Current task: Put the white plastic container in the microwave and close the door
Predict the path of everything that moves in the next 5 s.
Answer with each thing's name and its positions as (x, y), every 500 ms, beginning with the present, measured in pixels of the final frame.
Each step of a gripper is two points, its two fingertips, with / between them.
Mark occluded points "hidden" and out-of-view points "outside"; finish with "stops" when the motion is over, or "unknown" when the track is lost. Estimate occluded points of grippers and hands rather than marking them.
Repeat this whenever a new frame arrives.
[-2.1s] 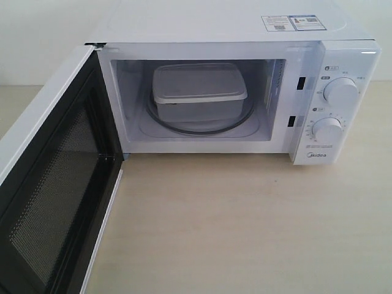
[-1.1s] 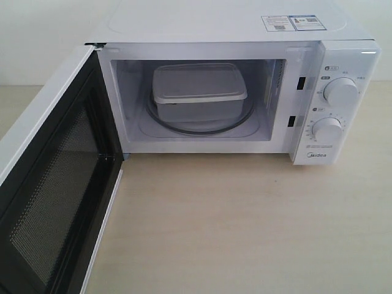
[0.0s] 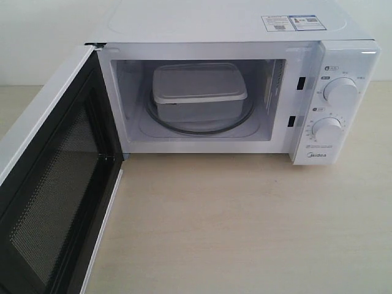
white microwave door: (54, 184) (97, 186) (183, 165) (200, 153) (208, 130) (207, 114) (205, 111) stops
robot's left gripper: outside (49, 127)/(51, 127) (67, 96)/(68, 96) (154, 124)/(156, 124) (198, 100)/(200, 101) (179, 35)/(181, 36) outside outside outside outside outside
robot's right gripper: outside outside outside outside outside outside outside (391, 3)/(391, 3) (341, 54)/(341, 54) (280, 77)/(280, 77) (259, 80)/(259, 80)

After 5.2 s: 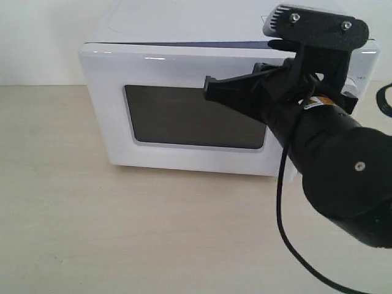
robot's right gripper: (257, 66)/(258, 66) (241, 68)/(241, 68) (258, 65)/(258, 65) (268, 46)/(268, 46) outside outside stops

